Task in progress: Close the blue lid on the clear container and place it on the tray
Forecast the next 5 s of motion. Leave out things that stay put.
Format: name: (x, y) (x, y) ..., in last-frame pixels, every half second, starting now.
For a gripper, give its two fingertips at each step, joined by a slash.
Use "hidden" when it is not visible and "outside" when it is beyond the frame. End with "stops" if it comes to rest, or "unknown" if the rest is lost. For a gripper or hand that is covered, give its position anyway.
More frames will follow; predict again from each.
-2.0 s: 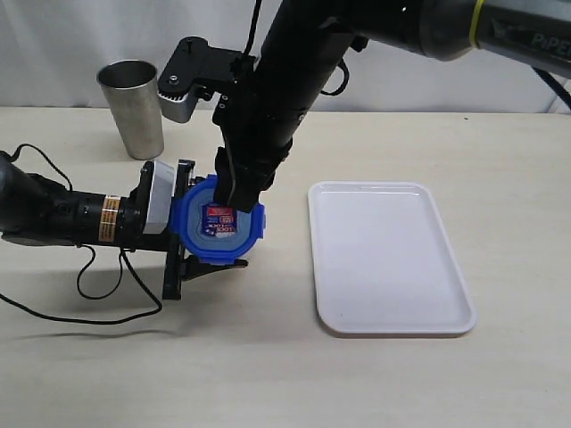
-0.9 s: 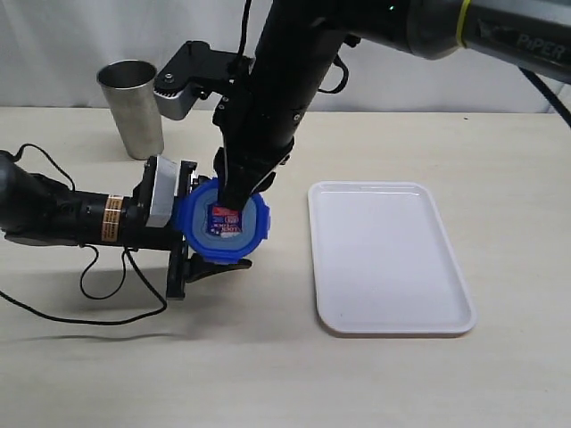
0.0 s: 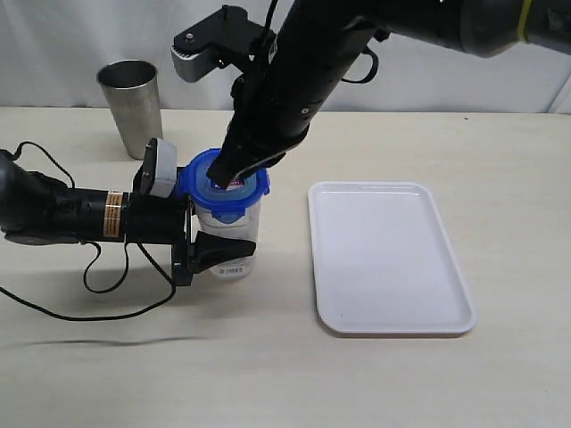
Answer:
blue snap-on lid: (226, 181) (253, 186) (250, 177) (248, 175) (253, 184) (257, 186) (258, 183) (259, 184) (260, 184) (263, 183) (262, 179)
robot's left gripper: (251, 204)/(256, 248) (248, 211)/(252, 255) (251, 204)/(254, 247) (249, 203)/(254, 246) (245, 209)/(250, 252) stops
robot's right gripper: (241, 171)/(245, 166) (294, 206)/(297, 203) (277, 151)/(281, 148) (258, 169)/(274, 162) (286, 197)/(293, 193) (302, 191)/(311, 187) (216, 117)/(249, 107) (216, 167)/(246, 151) (218, 175)/(247, 159) (227, 181)/(252, 166) (221, 133)/(256, 112)

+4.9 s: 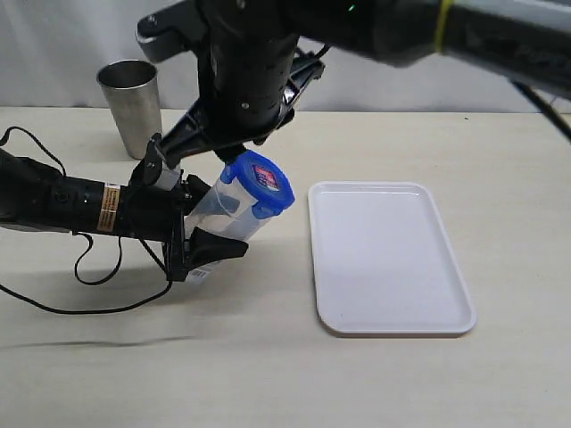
clear plastic container: (228, 221) (233, 216) (233, 205) (228, 211) (229, 202) (281, 188) (337, 176) (354, 173) (337, 164) (354, 162) (394, 166)
blue snap-on lid: (261, 180) (262, 172) (260, 164) (233, 160) (233, 147) (294, 144) (363, 151) (390, 185) (372, 199) (386, 181) (422, 143)
robot's left gripper: (243, 210)/(249, 250) (251, 201)/(255, 244) (251, 193)/(257, 236) (251, 191)/(257, 234) (250, 184)/(258, 226) (295, 173)/(308, 215) (344, 152)/(355, 202) (366, 143)/(346, 190) (352, 153)/(314, 184) (354, 152)/(316, 185) (412, 159)/(405, 215)
robot's right gripper: (225, 157)/(255, 138) (243, 91)/(248, 88) (322, 188)/(325, 187) (267, 168)/(270, 167) (328, 127)/(332, 125) (553, 109)/(558, 107) outside outside stops

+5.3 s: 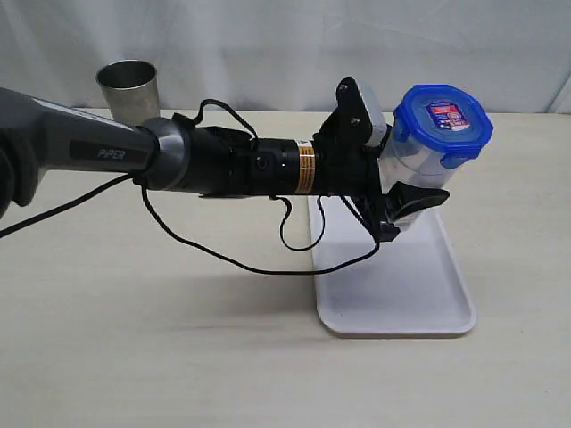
clear plastic container: (418, 168) (404, 226) (402, 226) (402, 227) (403, 227) (393, 219) stops
blue snap-on lid: (443, 120) (415, 169) (414, 170) (416, 177) (418, 178) (404, 169) stops
robot's left gripper: (428, 149)/(449, 198) (417, 204)/(441, 240) (414, 206)/(438, 243) (410, 202)/(440, 247) (401, 207)/(425, 257) (377, 205)/(392, 255) (343, 214)/(355, 257) (327, 207)/(327, 208) (254, 149)/(254, 149) (168, 99)/(168, 99) outside

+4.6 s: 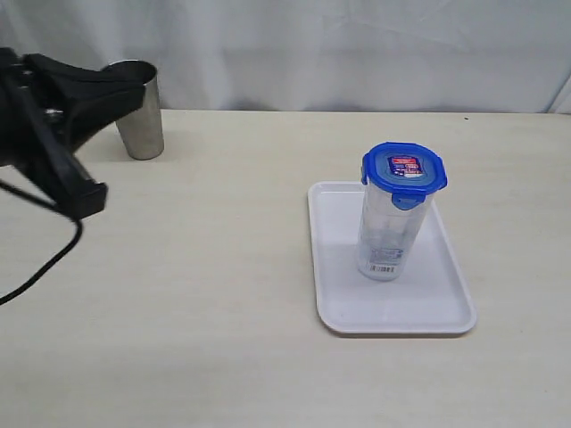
robot's left gripper: (140, 89)/(140, 89) outside outside outside outside outside outside outside outside outside outside

